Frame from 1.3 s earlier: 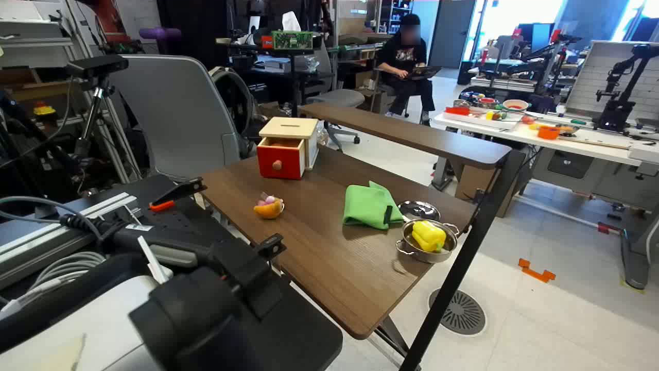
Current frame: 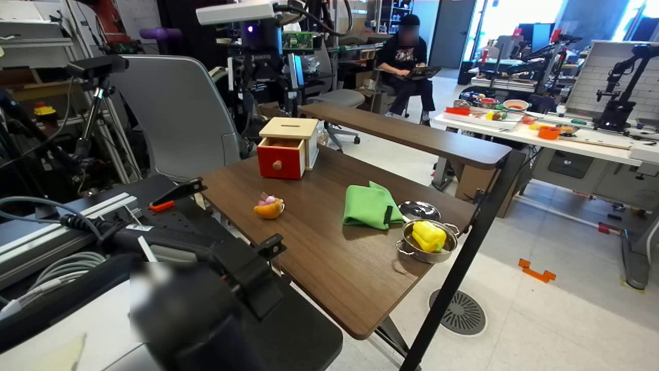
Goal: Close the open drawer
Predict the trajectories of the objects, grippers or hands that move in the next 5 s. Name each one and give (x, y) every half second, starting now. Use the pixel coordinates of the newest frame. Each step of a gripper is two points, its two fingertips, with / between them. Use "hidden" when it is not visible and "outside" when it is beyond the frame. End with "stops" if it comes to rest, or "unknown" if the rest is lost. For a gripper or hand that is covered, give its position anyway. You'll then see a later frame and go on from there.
gripper: (289, 111)/(252, 111) (284, 126)/(250, 130) (277, 144)/(247, 145) (283, 168)/(254, 166) (289, 167)/(260, 168) (293, 160)/(264, 161) (297, 162)/(269, 162) (305, 154)/(277, 155) (309, 154)/(281, 155) (310, 150)/(283, 151) (310, 149)/(283, 151)

